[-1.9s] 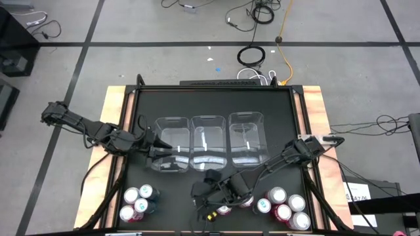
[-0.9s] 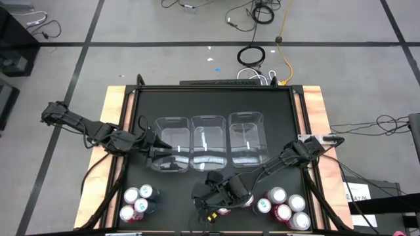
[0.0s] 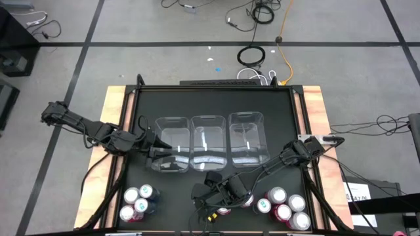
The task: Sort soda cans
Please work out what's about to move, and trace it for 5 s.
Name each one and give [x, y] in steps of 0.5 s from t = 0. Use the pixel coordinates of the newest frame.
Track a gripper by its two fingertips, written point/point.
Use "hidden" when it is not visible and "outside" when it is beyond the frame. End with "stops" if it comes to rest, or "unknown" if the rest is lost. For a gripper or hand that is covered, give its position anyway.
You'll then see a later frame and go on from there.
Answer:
left gripper: [173, 147]/[172, 154] [173, 147]/[172, 154] [173, 147]/[172, 154] [173, 147]/[172, 154] [173, 147]/[172, 154] [173, 147]/[172, 154] [172, 150]/[171, 157] [172, 150]/[171, 157] [166, 145]/[165, 152] [157, 141]/[156, 148] [157, 142]/[156, 149]
right gripper: [200, 191]/[207, 203] [201, 192]/[206, 203] [200, 192]/[206, 203] [199, 193]/[204, 202] [198, 191]/[203, 201] [196, 188]/[201, 198] [200, 161]/[204, 172] [202, 138]/[203, 149] [199, 127]/[200, 139] stops

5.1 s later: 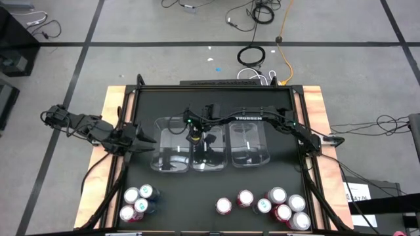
right gripper: [198, 127]/[198, 138] [198, 127]/[198, 138] [198, 127]/[198, 138] [198, 125]/[198, 140] [199, 122]/[200, 139] [203, 124]/[205, 141] [207, 134]/[210, 151] [207, 147]/[213, 163] [213, 158]/[220, 174] [214, 163]/[222, 178] [217, 170]/[226, 184]

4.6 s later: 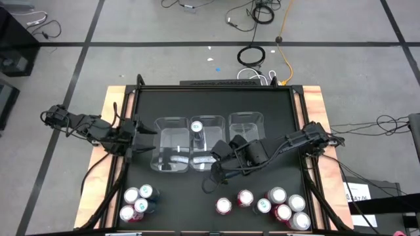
left gripper: [157, 133]/[156, 147] [159, 135]/[159, 150] [160, 138]/[162, 153] [162, 153]/[157, 167] [161, 169]/[151, 181] [158, 184]/[146, 194] [157, 190]/[144, 199] stops
right gripper: [215, 164]/[222, 179] [218, 171]/[227, 185] [221, 178]/[231, 191] [226, 184]/[237, 197] [229, 187]/[241, 200] stops

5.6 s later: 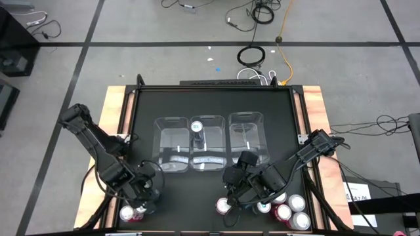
slim blue and silver can: [151, 193] [163, 181] [175, 170] [189, 158] [203, 145] hidden hidden hidden hidden [209, 136] [209, 135]
left gripper: [156, 190]/[146, 199] [166, 177]/[157, 186] [176, 163]/[168, 174] [190, 151]/[183, 162] [205, 138]/[200, 150] [212, 132]/[206, 142] [214, 130]/[206, 138] [214, 131]/[205, 138] stops

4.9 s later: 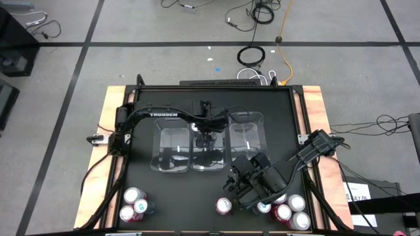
left gripper: [215, 134]/[204, 139] [215, 132]/[204, 138] [215, 131]/[204, 137] [215, 131]/[204, 136] [215, 130]/[204, 136] [215, 130]/[204, 135] [216, 129]/[203, 135] [217, 128]/[202, 136] [213, 128]/[199, 139] [205, 133]/[191, 146] [177, 159]/[164, 170]

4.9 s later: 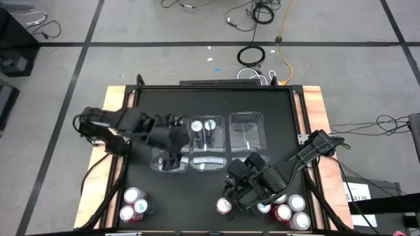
slim blue and silver can: [145, 206] [145, 206] [145, 206] [145, 206] [145, 206] hidden hidden hidden hidden hidden [155, 206]
left gripper: [182, 153]/[169, 165] [159, 183]/[146, 193] [157, 188]/[144, 198] [156, 194]/[142, 203] [154, 199]/[140, 208] [154, 202]/[140, 212] [152, 202]/[140, 212] [151, 202]/[140, 212] [150, 203]/[141, 212] [155, 202]/[146, 211] [159, 202]/[150, 211]
right gripper: [229, 191]/[241, 205] [228, 192]/[240, 205] [226, 193]/[238, 206] [224, 193]/[236, 206] [222, 193]/[234, 207] [223, 196]/[235, 210] [224, 197]/[236, 211] [224, 197]/[236, 211] [224, 197]/[236, 211] [228, 200]/[240, 214] [232, 203]/[245, 217]

